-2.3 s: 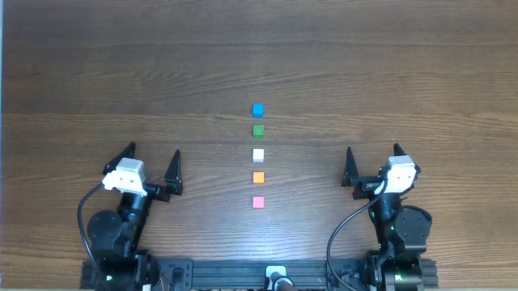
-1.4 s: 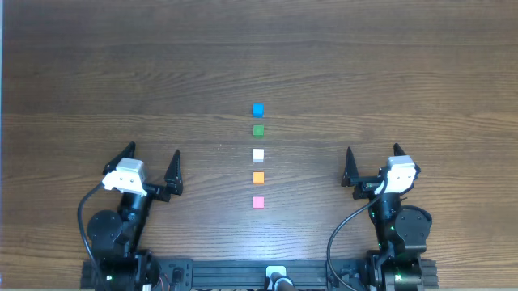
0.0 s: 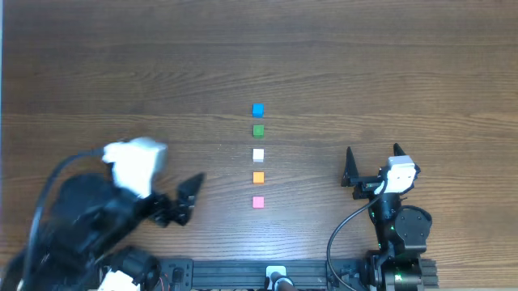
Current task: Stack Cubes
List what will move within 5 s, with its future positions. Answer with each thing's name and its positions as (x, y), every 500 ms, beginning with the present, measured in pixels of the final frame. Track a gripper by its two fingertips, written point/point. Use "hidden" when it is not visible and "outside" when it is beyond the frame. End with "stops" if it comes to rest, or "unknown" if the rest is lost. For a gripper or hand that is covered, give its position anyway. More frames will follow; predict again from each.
pink cube: (258, 202) (258, 202) hidden (258, 202) (258, 202) (258, 202) hidden (258, 202) (258, 202) (258, 199) (259, 181)
robot's left gripper: (159, 153)/(202, 173) (235, 172)/(266, 197) (238, 197)/(276, 206) (234, 200)/(272, 202) (236, 200)/(273, 201) (238, 200)/(271, 201) (247, 200)/(265, 201) (250, 199)/(264, 200) (252, 200)/(261, 200) (250, 201)/(258, 202) (257, 158)/(265, 157)

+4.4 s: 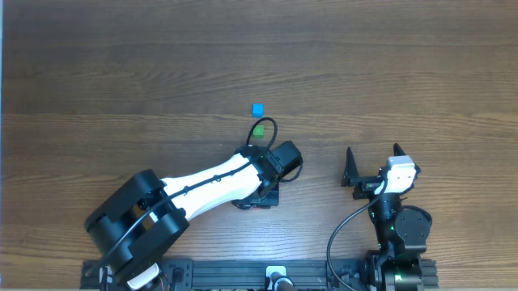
pink cube: (258, 202) (258, 184) (259, 167) (259, 153) stops
robot's left gripper: (252, 200)/(260, 201) (259, 168)/(267, 168) (254, 153)/(262, 153) (255, 150)/(264, 150) (254, 152)/(261, 152) (256, 150)/(264, 150) (256, 150)/(264, 150) (253, 151)/(261, 151) (254, 150)/(262, 150) stops

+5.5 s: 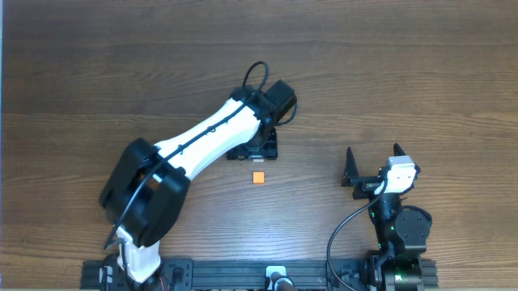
robot's left gripper: (240, 155)/(264, 155) (247, 173)/(273, 175) (247, 178)/(271, 180) (250, 178)/(269, 179) (252, 179)/(264, 179) (254, 179)/(262, 179) (252, 169)/(260, 169) (253, 149)/(261, 149) stops

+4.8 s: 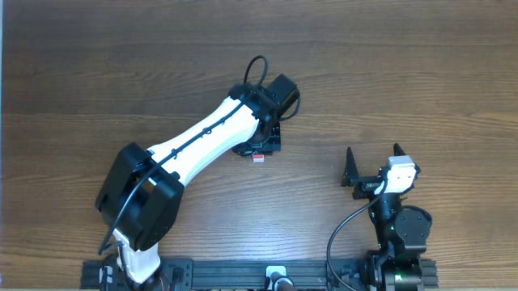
robot's left gripper: (254, 150)/(262, 150) (254, 150)/(262, 150) (254, 149)/(262, 149) (254, 149)/(261, 149) (254, 149)/(262, 149) (251, 149)/(265, 149) (239, 148)/(276, 148) (199, 119)/(240, 115) (169, 101)/(215, 97) (147, 81)/(198, 74) (81, 78)/(140, 67)

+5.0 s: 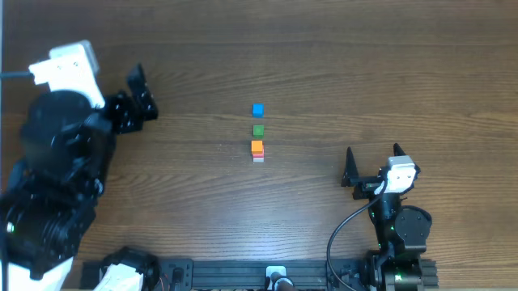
robot's left gripper: (81, 78)/(140, 67) (80, 116)/(135, 110) (98, 136)/(146, 134) (108, 138)/(153, 138) (119, 139)/(163, 142) (129, 145)/(172, 150) stops
robot's right gripper: (350, 148)/(393, 144) (350, 148)/(393, 144) (350, 148)/(393, 144) (350, 148)/(393, 144) (350, 148)/(393, 144) (350, 148)/(393, 144) (350, 148)/(393, 144) (350, 148)/(393, 144) (339, 153)/(380, 142) (351, 115)/(401, 102) (266, 84)/(308, 68)

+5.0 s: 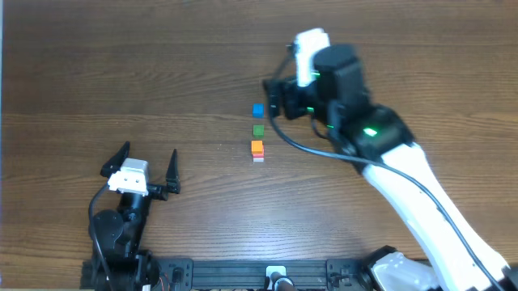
robot's right gripper: (266, 84)/(308, 68) (231, 108)/(270, 103) (239, 125)/(275, 125) (243, 127)/(278, 126) (243, 124)/(278, 121) (246, 129)/(278, 126) (242, 125)/(276, 121) (243, 128)/(277, 125) (247, 131)/(275, 128) (250, 131)/(271, 129) (252, 131)/(269, 130)

